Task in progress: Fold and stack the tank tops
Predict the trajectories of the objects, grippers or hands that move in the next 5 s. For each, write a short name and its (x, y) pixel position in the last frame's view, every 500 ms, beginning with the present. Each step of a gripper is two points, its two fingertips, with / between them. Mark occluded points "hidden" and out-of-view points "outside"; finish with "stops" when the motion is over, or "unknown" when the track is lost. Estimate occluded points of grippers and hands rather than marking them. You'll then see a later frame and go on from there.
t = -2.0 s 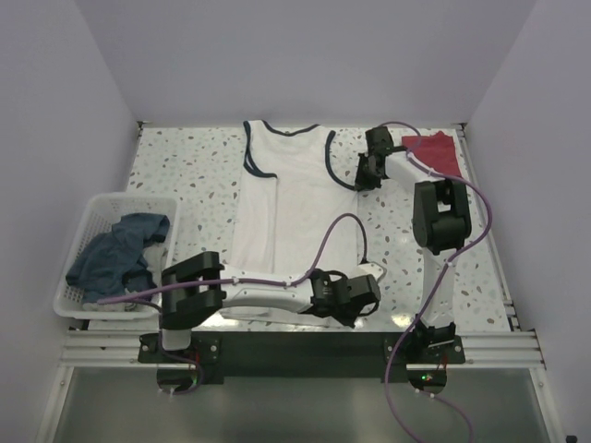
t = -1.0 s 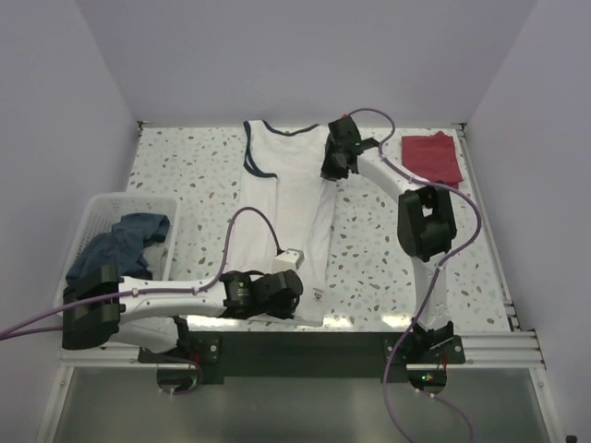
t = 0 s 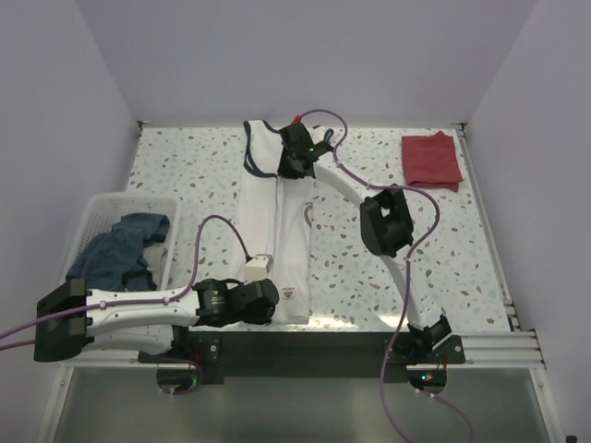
white printed tank top with navy trim: (273, 224) (273, 224) (273, 224) (273, 224) (278, 215) (284, 204) stops
robot's left gripper: (271, 313)/(271, 313) (265, 313)/(270, 314) (257, 252)/(271, 250) (251, 196)/(258, 194) (265, 181)/(272, 179) (270, 157)/(287, 153) (249, 147)/(267, 141) (226, 267)/(242, 261) (229, 277)/(243, 271) (235, 276)/(247, 270) (239, 274)/(248, 269)
robot's right gripper: (281, 174)/(283, 175) (273, 177)/(284, 179) (278, 163)/(291, 165) (292, 184)/(297, 184) (299, 180)/(304, 180) (298, 158)/(314, 158) (306, 140)/(329, 141) (331, 263)/(352, 264) (322, 282)/(340, 286) (324, 273)/(341, 279) (321, 275)/(335, 281)

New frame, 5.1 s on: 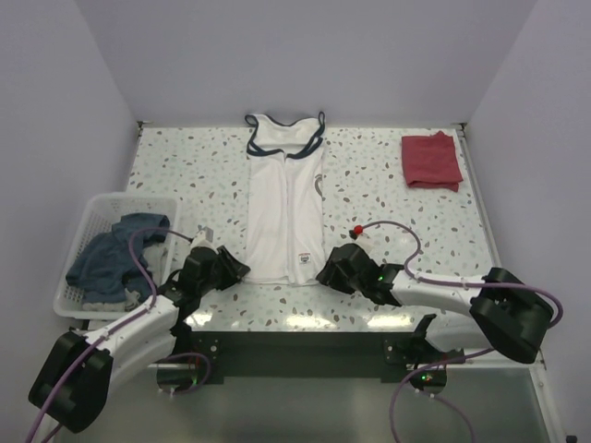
white printed tank top with navy trim: (285, 201) (286, 202) (288, 212) (287, 229) (284, 220) (282, 210) (280, 201) stops
robot's left gripper: (241, 273)/(248, 269) (248, 277)/(248, 277) (256, 293)/(256, 293) (259, 328)/(259, 328) (257, 304)/(257, 304) (251, 252)/(251, 252) (243, 196)/(243, 196) (234, 186)/(252, 177) (237, 188)/(249, 181) (240, 210)/(254, 201) (229, 238)/(243, 228)
robot's right gripper: (317, 278)/(329, 282) (324, 284)/(325, 284) (331, 293)/(331, 293) (331, 327)/(331, 327) (324, 296)/(324, 296) (318, 253)/(318, 253) (307, 196)/(307, 196) (301, 186)/(320, 187) (294, 187)/(309, 186) (301, 193)/(321, 192) (322, 208)/(346, 209)

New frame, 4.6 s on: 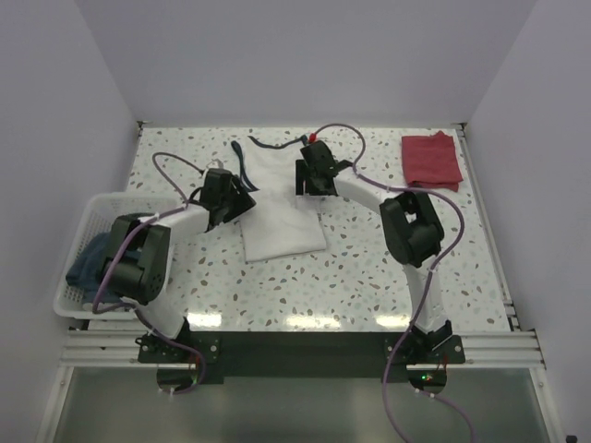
white printed tank top with navy trim: (280, 200) (280, 200) (280, 200) (280, 200) (288, 221) (299, 247) (301, 239) (302, 221) (302, 217) stops
robot's left gripper: (239, 211)/(254, 202) (233, 251)/(247, 241) (237, 265)/(250, 254) (245, 262)/(254, 253) (257, 266)/(257, 265) (258, 304)/(258, 304) (267, 239)/(267, 239) (275, 177)/(277, 176) (264, 166)/(277, 159) (249, 219)/(254, 217) (278, 246)/(282, 245)
robot's right gripper: (302, 191)/(324, 190) (324, 225)/(347, 226) (312, 238)/(332, 240) (315, 243)/(327, 246) (325, 253)/(325, 253) (327, 298)/(327, 298) (329, 247)/(329, 247) (338, 191)/(340, 192) (335, 185)/(353, 190) (336, 220)/(351, 223) (310, 181)/(325, 184)

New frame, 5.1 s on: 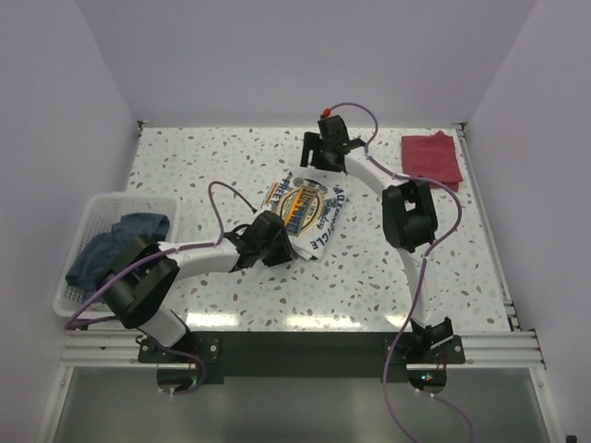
white printed tank top with navy trim: (302, 213) (299, 215) (295, 218) (294, 216) (313, 207) (347, 190) (377, 167) (398, 153) (413, 151) (422, 154) (425, 158)
robot's left gripper: (287, 258)/(296, 255) (291, 237)/(301, 235) (295, 227)/(301, 226) (297, 226)/(303, 224) (289, 188)/(298, 186) (267, 177)/(277, 176) (264, 186)/(273, 186) (267, 190)/(276, 191) (268, 193)/(278, 193) (270, 198)/(279, 198) (269, 198)/(280, 198)
robot's right gripper: (303, 164)/(325, 167) (341, 188)/(364, 196) (315, 221)/(335, 230) (315, 208)/(330, 217) (335, 208)/(335, 208) (379, 156)/(380, 156) (396, 131)/(396, 131) (416, 118)/(416, 118) (428, 119)/(429, 118) (438, 135)/(464, 129) (430, 120)/(462, 122)

